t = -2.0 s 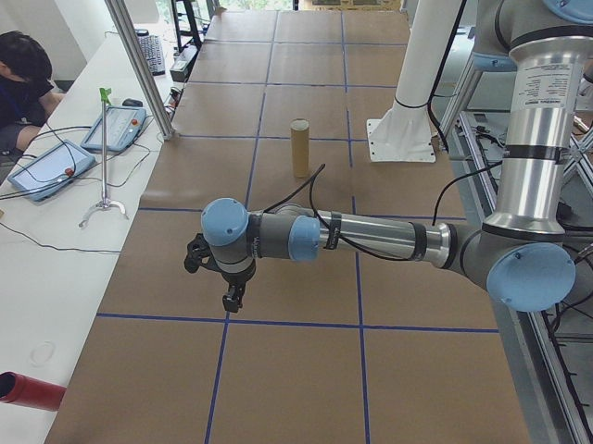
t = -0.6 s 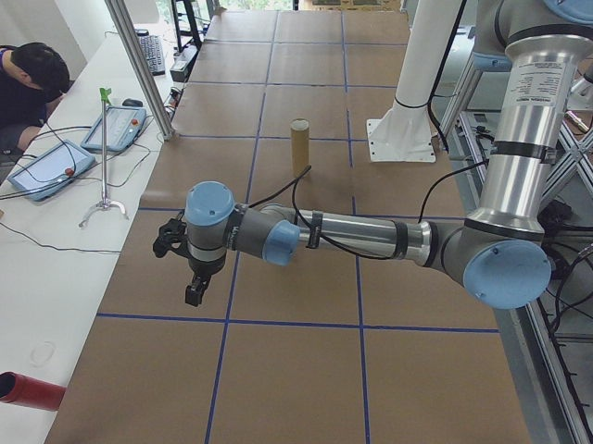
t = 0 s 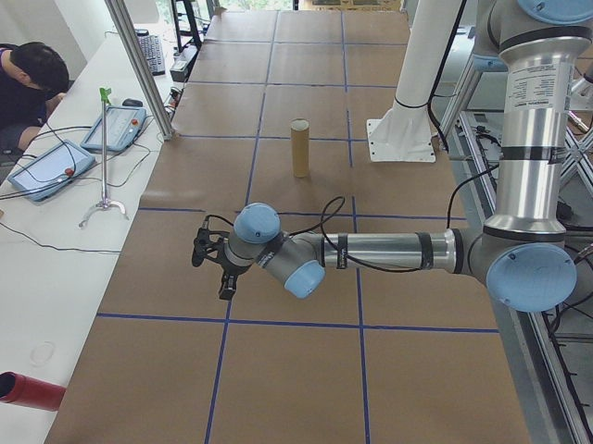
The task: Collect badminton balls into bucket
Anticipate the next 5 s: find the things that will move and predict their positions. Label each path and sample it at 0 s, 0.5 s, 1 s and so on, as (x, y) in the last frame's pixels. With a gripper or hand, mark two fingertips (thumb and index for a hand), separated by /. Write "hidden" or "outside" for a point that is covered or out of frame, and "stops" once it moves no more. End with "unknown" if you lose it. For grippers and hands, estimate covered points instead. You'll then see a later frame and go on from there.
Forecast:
white badminton shuttlecock: hidden hidden hidden (278, 242) (278, 242) (279, 239) (280, 237) (289, 224) (300, 208) (304, 183) (297, 146)
black robot gripper: (225, 299)/(229, 294) (243, 280)/(246, 273) (261, 261)/(264, 252) (276, 245)/(279, 234) (279, 246)/(283, 237) (280, 243)/(283, 235) (281, 240)/(284, 233) (291, 226)/(295, 220) (305, 206)/(309, 202) (308, 178)/(312, 175) (298, 137)/(302, 134)
human hand with wristwatch on the right: outside outside outside (48, 98)/(49, 107) outside outside (31, 47)/(22, 53) (29, 49)/(20, 55) (27, 52)/(17, 58) (24, 46)/(15, 48) (20, 28)/(13, 21)

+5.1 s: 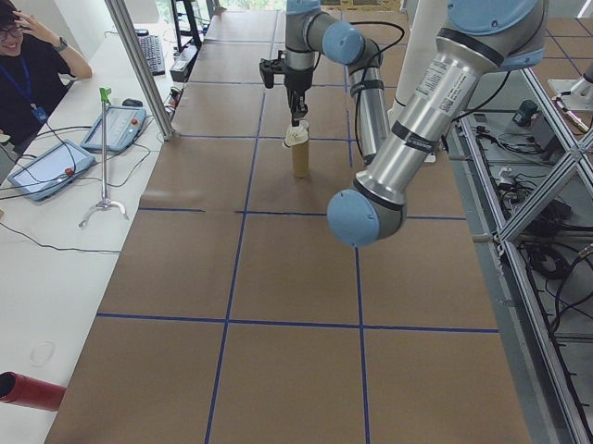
white badminton shuttlecock: (296, 136) (297, 127) (299, 117) (301, 109) (304, 112) (301, 119) (299, 125) stops
black robot gripper: (296, 126)/(299, 122) (296, 116)/(299, 113) (297, 107)/(299, 104) (298, 99)/(300, 97) (302, 103)/(305, 100) (303, 106)/(305, 103) (298, 109)/(300, 105) (282, 111)/(284, 106) (249, 150)/(251, 145) (240, 207)/(243, 202) (241, 268)/(245, 263)
human hand with wristwatch on the right: (19, 23)/(13, 13) (25, 23)/(19, 19) (32, 23)/(25, 26) (37, 23)/(31, 31) (37, 23)/(31, 31) (40, 26)/(34, 34) (41, 30)/(37, 38) (38, 34)/(35, 43) (29, 35)/(26, 41) (45, 50)/(45, 55) (72, 70)/(77, 76)

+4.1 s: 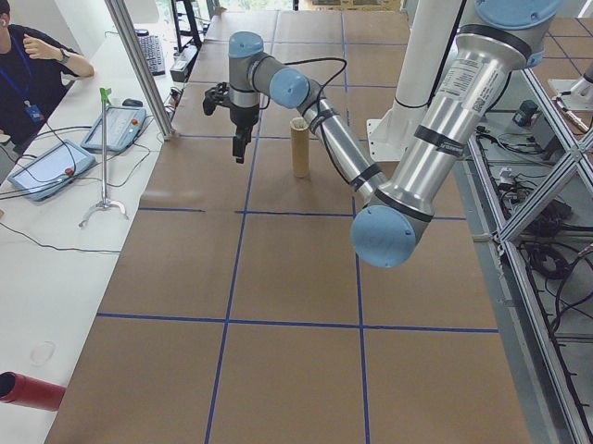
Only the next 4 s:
metal reacher tool with green handle: (104, 159) (104, 159) (104, 159) (100, 152) (71, 105) (42, 57) (35, 33) (45, 26) (55, 19)
black robot gripper: (239, 163)/(241, 158) (240, 224)/(243, 219) (241, 285)/(246, 280) (241, 337)/(248, 331) (238, 330)/(245, 325) (235, 323)/(241, 318) (233, 318)/(239, 314) (232, 315)/(238, 310) (231, 312)/(236, 307)
human hand with wristwatch on the right: (26, 35)/(23, 41) (53, 56)/(54, 61) (79, 76)/(85, 82) (100, 92)/(110, 98) (90, 84)/(99, 92) (80, 76)/(87, 85) (71, 67)/(77, 75) (65, 56)/(67, 62) (58, 44)/(57, 49)

